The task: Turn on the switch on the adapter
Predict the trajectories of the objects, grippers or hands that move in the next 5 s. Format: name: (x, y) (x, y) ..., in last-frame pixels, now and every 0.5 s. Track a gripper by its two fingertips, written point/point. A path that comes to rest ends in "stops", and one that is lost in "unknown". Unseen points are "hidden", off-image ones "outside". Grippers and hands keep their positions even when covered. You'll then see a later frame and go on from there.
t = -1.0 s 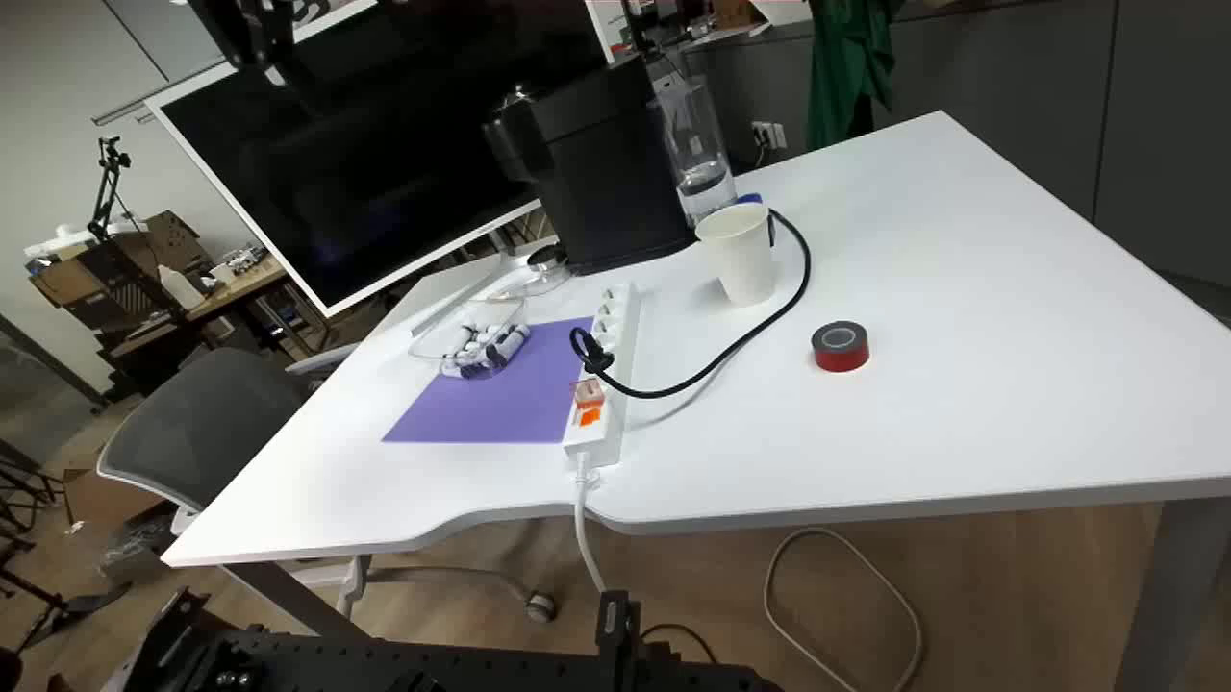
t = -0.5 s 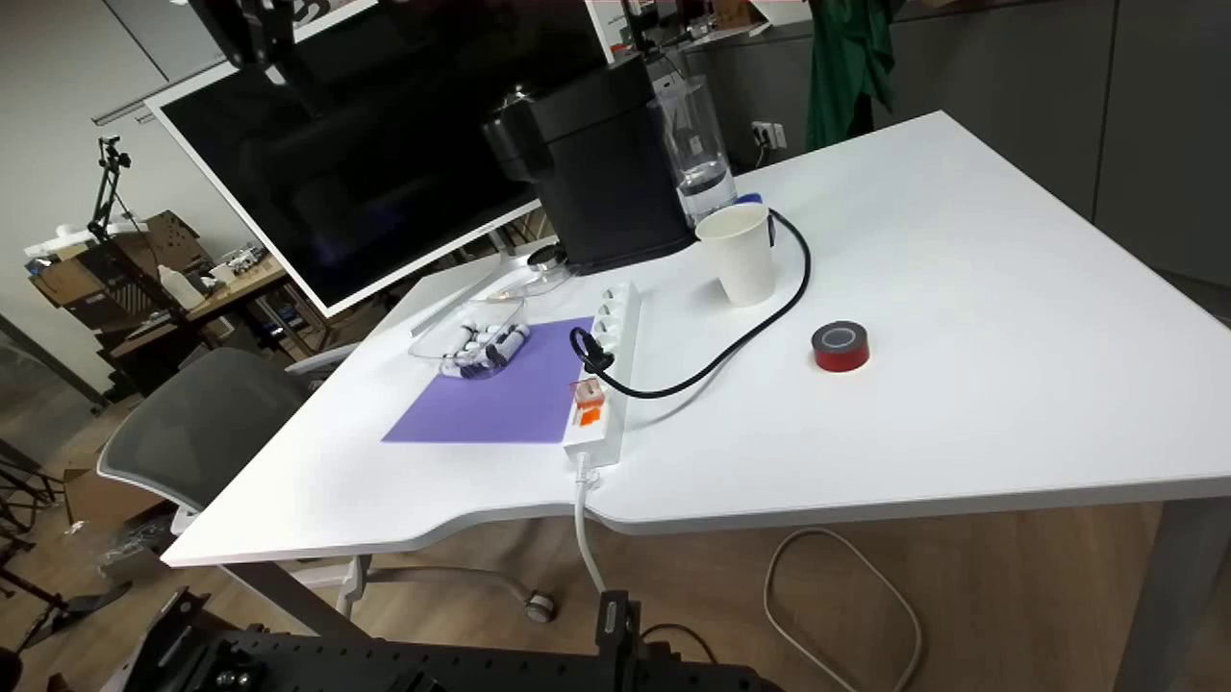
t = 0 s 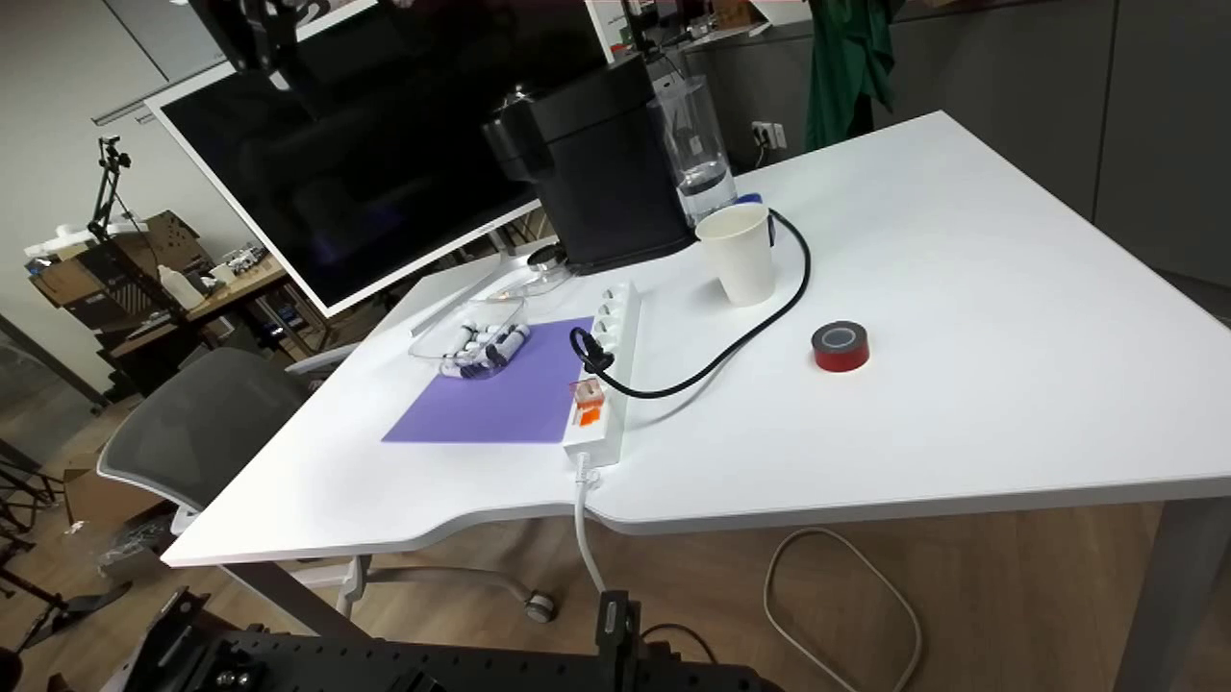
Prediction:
gripper: (422, 49)/(335, 112) (472, 191)/(392, 237) (515, 317)/(463, 338) (541, 367)/(530, 370) (549, 394)/(548, 394) (550, 402)/(549, 402) (566, 393)/(565, 393) (590, 400)/(590, 401) (599, 409)/(598, 409) stops

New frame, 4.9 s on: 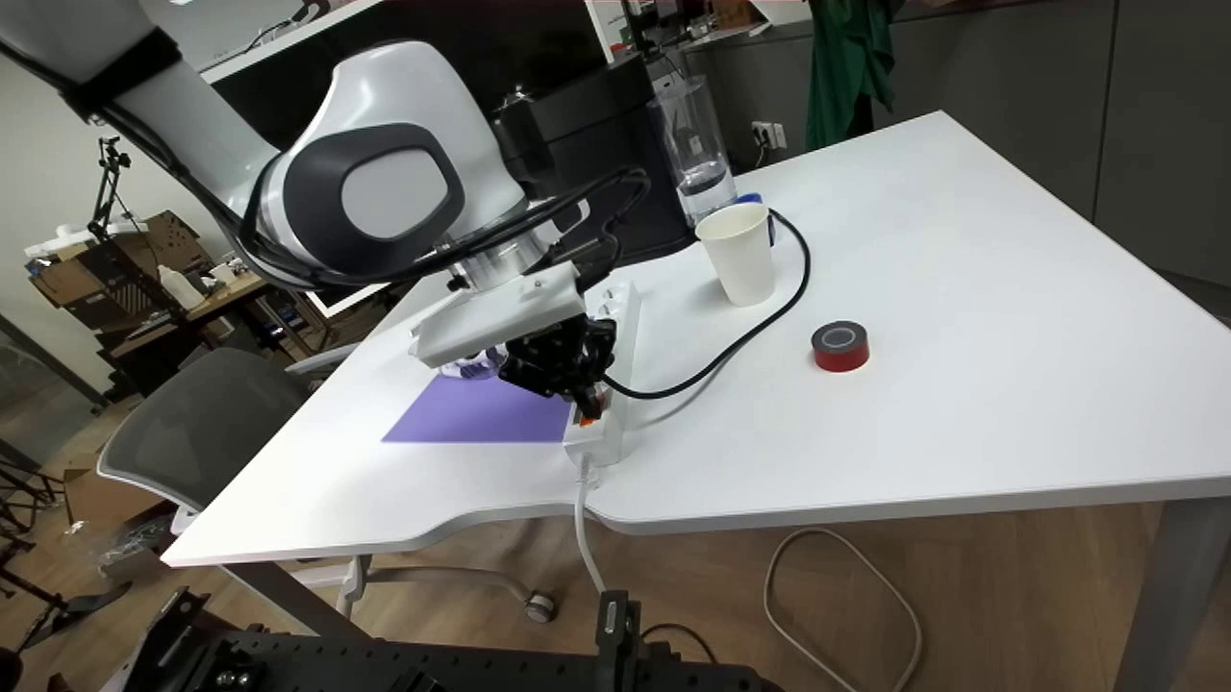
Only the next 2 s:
gripper: (597, 411)/(596, 412) (599, 413)/(599, 413) (599, 412)/(599, 412) (576, 348)/(574, 349) (546, 273)/(511, 290)

